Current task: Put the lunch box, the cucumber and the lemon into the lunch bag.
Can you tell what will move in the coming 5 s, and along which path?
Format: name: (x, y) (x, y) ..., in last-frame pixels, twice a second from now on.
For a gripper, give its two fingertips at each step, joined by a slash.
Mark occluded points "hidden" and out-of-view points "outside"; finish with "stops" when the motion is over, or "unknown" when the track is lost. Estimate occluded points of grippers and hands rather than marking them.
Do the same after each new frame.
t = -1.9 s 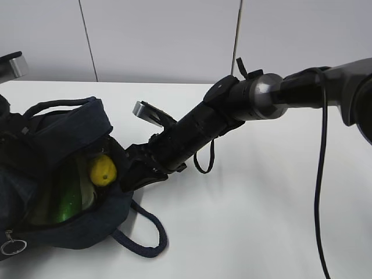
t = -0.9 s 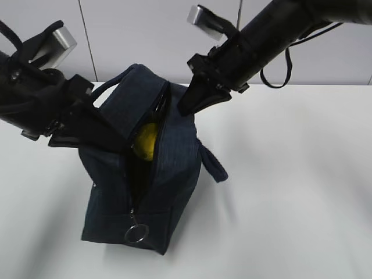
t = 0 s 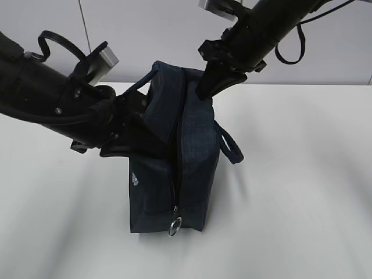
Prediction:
navy lunch bag: (174, 149) (173, 152) (171, 156) stops
robot's left gripper: (169, 150)/(170, 150) (159, 157)/(178, 146) (120, 128)/(138, 119) (69, 74)/(90, 73) (62, 66)/(83, 65) (62, 67)/(82, 66) (63, 74)/(82, 74) (63, 72)/(82, 72) (61, 92)/(80, 92) (59, 106)/(78, 106) (60, 102)/(79, 101)
robot's right gripper: (198, 94)/(200, 94) (182, 86)/(196, 89) (173, 29)/(187, 33) outside outside outside outside outside (348, 152)/(367, 134) (260, 217)/(271, 193) (211, 217)/(226, 207)

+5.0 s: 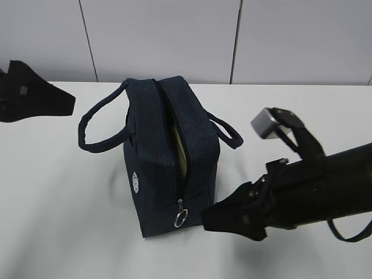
robot's left gripper: (59, 101)/(79, 100) (59, 97)/(78, 96) (58, 92)/(77, 91) (57, 90)/(76, 88) (57, 90)/(76, 88) (57, 90)/(76, 88) (57, 90)/(76, 88) (57, 90)/(76, 89) (65, 106)/(83, 105) (83, 145)/(100, 149) (108, 189)/(125, 198)
robot's right gripper: (205, 220)/(222, 210) (169, 227)/(191, 223) (172, 223)/(193, 221) (164, 219)/(186, 219) (168, 220)/(182, 220) (169, 220)/(180, 220) (172, 222)/(183, 221) (168, 241)/(180, 239) (168, 223)/(180, 220) (170, 221)/(182, 219) (173, 215)/(185, 212)

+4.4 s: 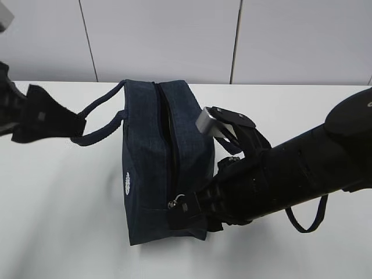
navy lunch bag: (166, 162) (166, 158) (166, 154) (166, 150) (166, 147) (164, 146) (162, 149) (155, 156) (155, 168) stops
robot's left gripper: (72, 122)/(90, 123) (108, 177)/(124, 185) (118, 213)/(135, 225) (139, 220)/(158, 234) (136, 204)/(150, 211) (144, 208)/(144, 208) (143, 215)/(143, 215) (130, 232)/(130, 232) (129, 244)/(129, 244) stops
robot's right gripper: (170, 222)/(182, 219) (173, 217)/(184, 214) (172, 207)/(184, 204) (167, 194)/(179, 192) (164, 195)/(176, 194) (160, 195)/(172, 194) (160, 178)/(172, 177) (151, 150)/(163, 150) (155, 100)/(155, 100) (148, 159)/(151, 158) (160, 220)/(169, 203)

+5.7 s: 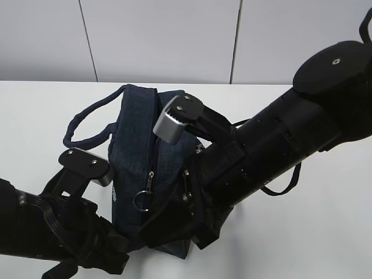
robot's right gripper: (143, 239)/(150, 219) (157, 235)/(165, 214) (156, 209)/(164, 193) (152, 214)/(160, 198) (148, 212)/(156, 196) (140, 216)/(148, 202) (145, 215)/(150, 207) (156, 215)/(156, 215) (155, 214)/(155, 214) (152, 169)/(152, 169) (155, 127)/(155, 127)

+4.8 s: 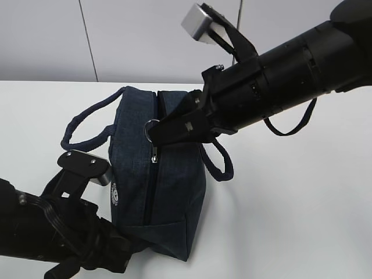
navy lunch bag: (157, 172) (157, 172) (157, 174) (156, 177) (153, 184) (150, 190) (148, 194) (151, 193) (157, 192) stops
robot's left gripper: (131, 249)/(131, 249) (132, 251)/(132, 251) (134, 255)/(134, 255) (137, 260)/(137, 260) (135, 270)/(135, 270) outside outside (126, 264)/(138, 270) (130, 244)/(151, 255) (123, 153)/(141, 151) (135, 127)/(151, 120)
robot's right gripper: (152, 138)/(152, 138) (164, 110)/(164, 110) (167, 92)/(167, 92) (161, 84)/(161, 84) (162, 87)/(162, 87) (165, 87)/(165, 87) (158, 88)/(158, 88) (152, 92)/(152, 92) (154, 103)/(154, 103) stops

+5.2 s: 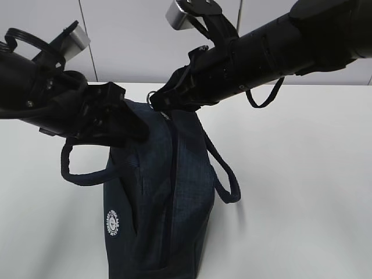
navy lunch bag: (158, 191) (153, 194) (152, 194) (140, 192) (109, 180) (99, 186) (84, 186) (85, 187) (96, 183) (142, 169) (201, 118)
robot's left gripper: (136, 139)/(153, 132) (133, 148)/(133, 148) (128, 154)/(128, 154) (121, 155)/(121, 155) (115, 140)/(116, 140) (100, 123)/(100, 123) (81, 108)/(81, 108) (82, 108)/(82, 108) (99, 103)/(99, 103) (145, 95)/(145, 95) (198, 38)/(199, 38)
robot's right gripper: (154, 103)/(154, 103) (154, 103)/(154, 103) (160, 93)/(160, 93) (162, 82)/(162, 82) (164, 73)/(164, 73) (163, 73)/(163, 73) (155, 90)/(155, 90) (153, 92)/(153, 92) (156, 45)/(178, 37) outside outside

